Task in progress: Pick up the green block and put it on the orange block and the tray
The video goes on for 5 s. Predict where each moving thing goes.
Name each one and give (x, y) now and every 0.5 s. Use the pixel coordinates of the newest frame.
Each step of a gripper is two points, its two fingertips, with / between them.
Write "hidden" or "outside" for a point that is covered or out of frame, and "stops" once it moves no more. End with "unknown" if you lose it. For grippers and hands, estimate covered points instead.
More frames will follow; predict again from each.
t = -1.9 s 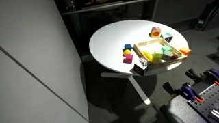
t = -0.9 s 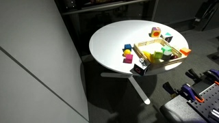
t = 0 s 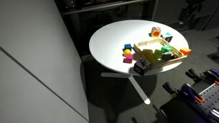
robot gripper: (180, 27)/(191, 27) (173, 32)/(184, 31) (171, 34)/(182, 32) (171, 35)/(181, 33) (168, 39)/(179, 36) (165, 42)/(175, 38) (162, 44)/(171, 40) (161, 47)/(170, 43) (161, 48)/(170, 45) (161, 49)/(169, 46) (161, 50)/(168, 46)

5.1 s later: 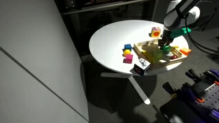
green block: (166, 49) (169, 46) (172, 42) (176, 43) (180, 45) (181, 46) stops
robot gripper: (161, 50)/(168, 46) (165, 46)/(171, 42) (168, 42)/(175, 38) (172, 43)/(179, 39) (176, 44)/(183, 41) (176, 45)/(186, 42) (175, 43)/(186, 40) (174, 39)/(186, 37) (169, 40)/(179, 37) (164, 40)/(174, 37) (167, 38)/(177, 35)

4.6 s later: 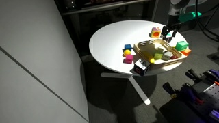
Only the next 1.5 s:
robot gripper: (164, 40)/(173, 37) (168, 37)/(178, 34) (172, 34)/(183, 32) (177, 31)/(188, 29)

